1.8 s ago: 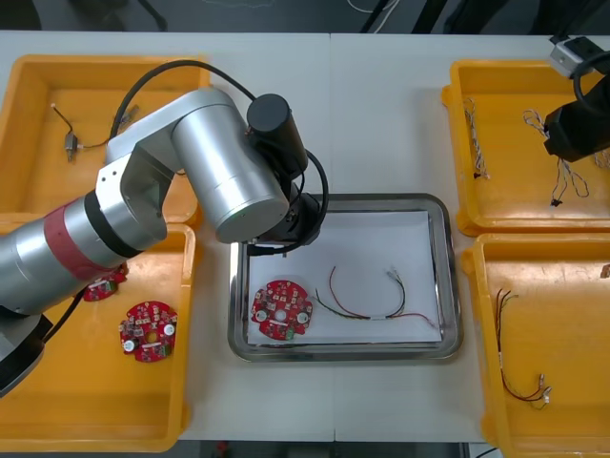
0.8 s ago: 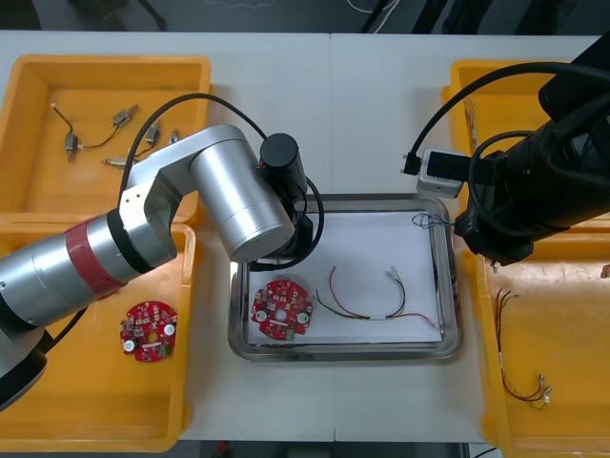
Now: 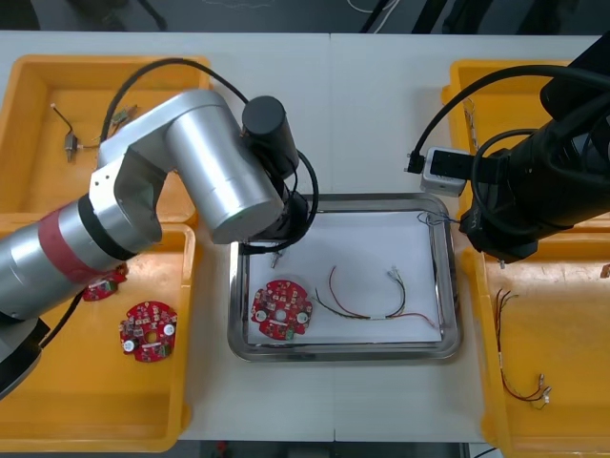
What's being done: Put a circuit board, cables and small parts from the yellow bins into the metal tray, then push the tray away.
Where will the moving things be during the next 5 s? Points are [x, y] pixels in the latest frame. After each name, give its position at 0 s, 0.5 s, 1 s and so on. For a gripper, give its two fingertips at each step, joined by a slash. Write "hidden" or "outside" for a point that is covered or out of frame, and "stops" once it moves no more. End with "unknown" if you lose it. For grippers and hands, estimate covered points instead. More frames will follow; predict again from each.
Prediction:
twisted black-and-white cable bundle: [467, 232] [423, 241] [394, 248] [386, 253] stops
robot's left gripper: [293, 231]/[261, 231] [245, 188]/[210, 193] [185, 154]/[150, 165] [140, 144]/[107, 156] [119, 137]/[88, 149] [101, 127]/[73, 142] [110, 132]/[85, 150] [127, 142]/[109, 164] [136, 157]/[118, 177] [133, 169]/[128, 175] [132, 171]/[127, 176]
robot's right gripper: [463, 228]/[463, 227] [427, 229]/[427, 228] [374, 241]/[374, 241] [370, 247]/[370, 246] [374, 258]/[374, 233] [376, 259]/[375, 229] [396, 242]/[395, 208] [426, 199]/[444, 167] [526, 212]/[560, 197] outside outside

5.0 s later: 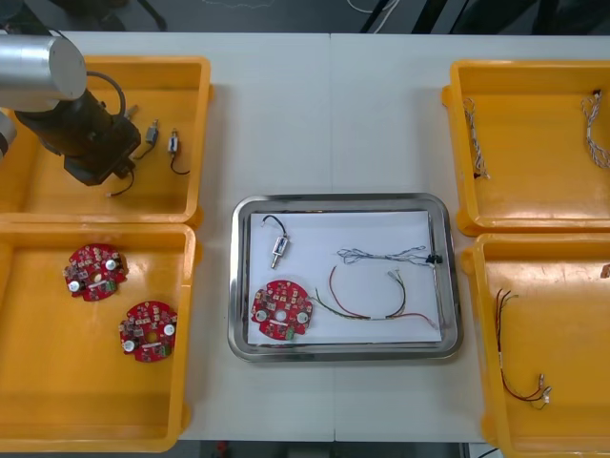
small metal solenoid with black lead: [122, 167] [108, 153] [111, 144] [178, 156] [246, 167] [284, 210] [295, 225] [296, 242] stops
robot's left gripper: [132, 171]/[127, 176] [106, 163]/[98, 167] [119, 147]/[109, 149] [185, 140]/[176, 143] [261, 176]/[251, 177] [295, 222]/[285, 223] [311, 233]/[301, 233] [310, 253]/[301, 252] [320, 248]/[290, 248] [314, 241]/[284, 241] [272, 204]/[237, 207]

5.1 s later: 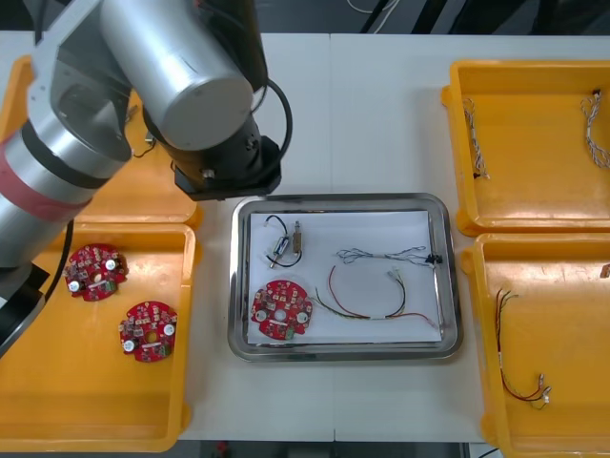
small metal solenoid with black lead: [279, 243] [279, 243] [279, 243] [279, 243] [279, 243] [279, 243] [280, 247] [281, 250] [275, 254] [268, 256] [271, 243]
small metal solenoid with black lead: [295, 244] [295, 244] [295, 244] [295, 244] [295, 244] [295, 244] [296, 249] [296, 252] [289, 255] [281, 256] [283, 244]
twisted black-and-white cable bundle: [389, 256] [389, 256] [389, 256] [389, 256] [389, 256] [389, 256] [389, 261] [390, 264] [383, 262] [376, 258] [377, 246]
metal tray with white liner: [344, 278] [344, 278] [344, 278] [344, 278] [344, 278] [344, 278] [345, 282] [345, 285] [339, 287] [333, 286] [335, 272]
round red circuit board: [281, 309] [281, 309] [281, 309] [281, 309] [281, 309] [281, 309] [282, 314] [282, 317] [279, 322] [274, 324] [277, 311]
robot's left gripper: [262, 194]/[227, 198] [200, 160]/[165, 171] [139, 178]/[104, 185] [100, 202]/[66, 212] [74, 237]/[38, 242] [65, 248]/[29, 252] [61, 251]/[24, 253] stops
robot's right gripper: outside [554, 272]/[585, 252] [467, 295]/[484, 261] [411, 327]/[408, 287] [367, 356]/[359, 319] [354, 376]/[346, 341] [349, 387]/[342, 353] [349, 383]/[343, 350] [346, 370]/[345, 360] [345, 369]/[343, 359] [344, 356]/[342, 346]

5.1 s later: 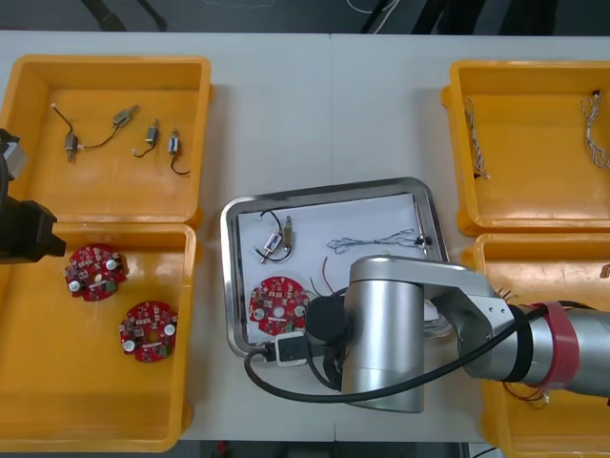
small metal solenoid with black lead: [273, 239] [283, 210] [285, 178] [285, 156] [285, 133] [285, 111] [279, 98] [281, 92] stops
small metal solenoid with black lead: [285, 239] [295, 211] [296, 179] [296, 157] [296, 134] [296, 112] [291, 99] [294, 92] stops
twisted black-and-white cable bundle: [378, 241] [385, 223] [383, 197] [382, 172] [380, 147] [379, 122] [373, 109] [376, 101] stops
metal tray with white liner: [336, 266] [343, 241] [340, 211] [340, 186] [340, 160] [339, 135] [334, 121] [336, 114] stops
round red circuit board: [279, 305] [283, 273] [280, 238] [282, 213] [284, 189] [285, 164] [280, 151] [282, 142] stops
multicoloured wire harness: [367, 288] [371, 266] [366, 236] [366, 210] [365, 184] [365, 158] [359, 144] [361, 136] stops
robot's right gripper: [346, 349]/[345, 339] [346, 322]/[345, 312] [338, 288]/[338, 279] [339, 257]/[339, 248] [341, 229]/[340, 220] [340, 205]/[340, 197] [334, 188]/[334, 180] [336, 180]/[336, 172] [338, 189]/[338, 162] [340, 196]/[341, 168] [344, 204]/[348, 174]

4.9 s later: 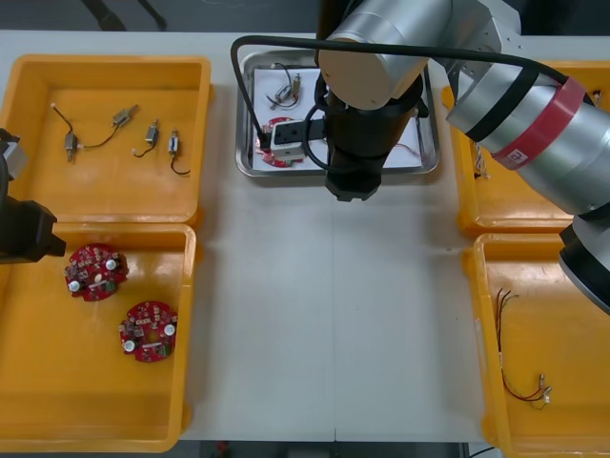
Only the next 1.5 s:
robot's right gripper: [342, 197]/[344, 168] [357, 209]/[372, 179] [486, 202]/[516, 188] outside

